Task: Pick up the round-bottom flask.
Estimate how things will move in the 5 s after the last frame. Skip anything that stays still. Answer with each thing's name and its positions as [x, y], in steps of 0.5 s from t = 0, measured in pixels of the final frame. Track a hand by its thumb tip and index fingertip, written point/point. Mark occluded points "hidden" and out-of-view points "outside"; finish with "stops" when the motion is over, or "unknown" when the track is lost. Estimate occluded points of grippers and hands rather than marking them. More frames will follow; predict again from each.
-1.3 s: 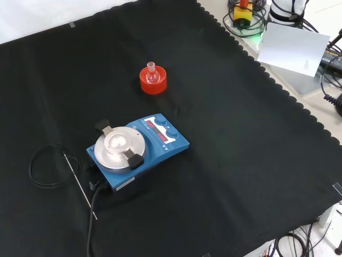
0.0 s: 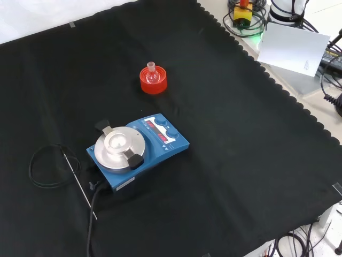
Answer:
white five-fingered robot hand: outside outside outside outside [159, 50]/[128, 46] [160, 57]/[132, 53] [160, 62]/[136, 58] [161, 65]/[138, 62] [160, 68]/[138, 65] [158, 69]/[138, 67] [157, 70]/[139, 68]

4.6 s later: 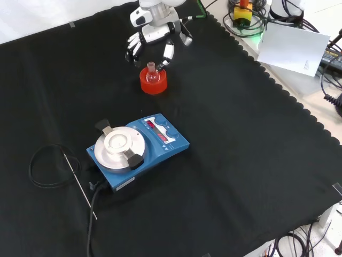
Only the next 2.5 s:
white five-fingered robot hand: [158, 69]/[138, 67] [157, 70]/[139, 68] [157, 70]/[141, 68] [157, 71]/[144, 68] [157, 69]/[144, 66] [157, 66]/[143, 62]

